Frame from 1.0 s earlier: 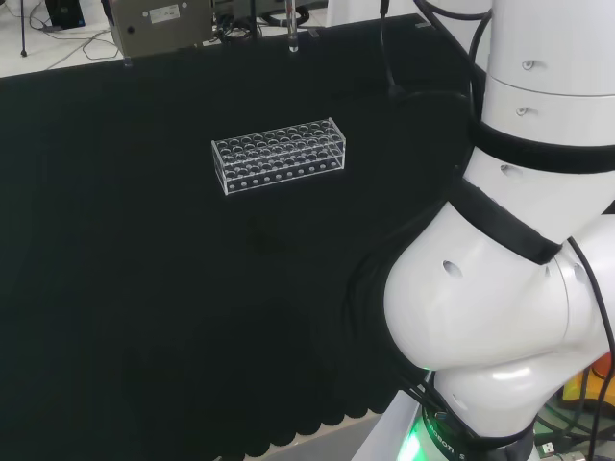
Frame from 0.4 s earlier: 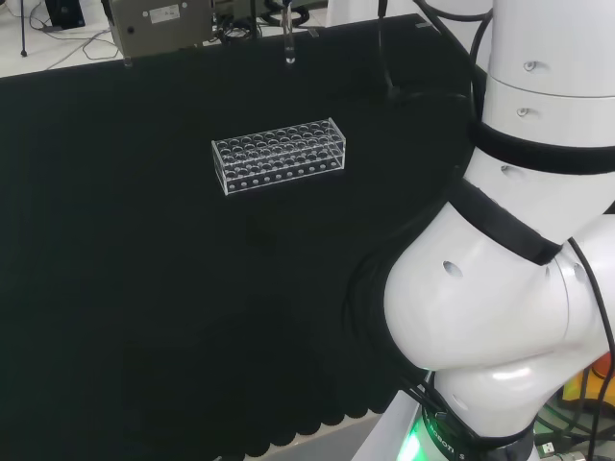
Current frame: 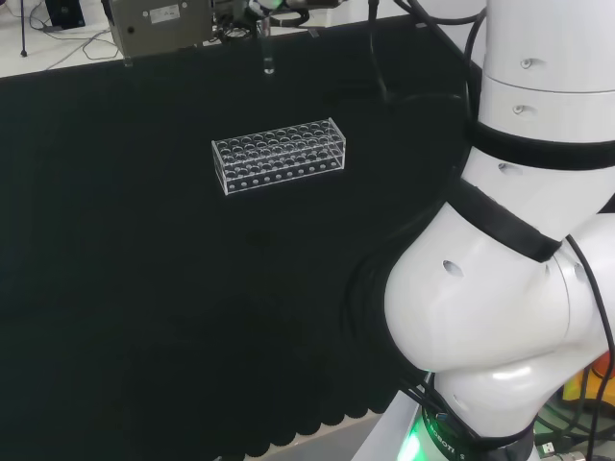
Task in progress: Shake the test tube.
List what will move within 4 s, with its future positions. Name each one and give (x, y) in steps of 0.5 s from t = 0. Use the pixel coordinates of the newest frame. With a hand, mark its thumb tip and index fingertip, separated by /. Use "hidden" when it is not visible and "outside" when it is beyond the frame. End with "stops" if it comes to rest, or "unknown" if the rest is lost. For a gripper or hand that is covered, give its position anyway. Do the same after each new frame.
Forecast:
clear glass test tube: (266, 38) (224, 47) (240, 47) (311, 43) (344, 34) (312, 40) (270, 49) (282, 53) (293, 57)
white robot hand: (263, 12)/(251, 12) (222, 20)/(209, 19) (238, 20)/(225, 20) (308, 17)/(295, 17) (340, 8)/(327, 9) (309, 14)/(296, 14) (268, 22)/(256, 20) (279, 26)/(266, 24) (290, 30)/(277, 28)

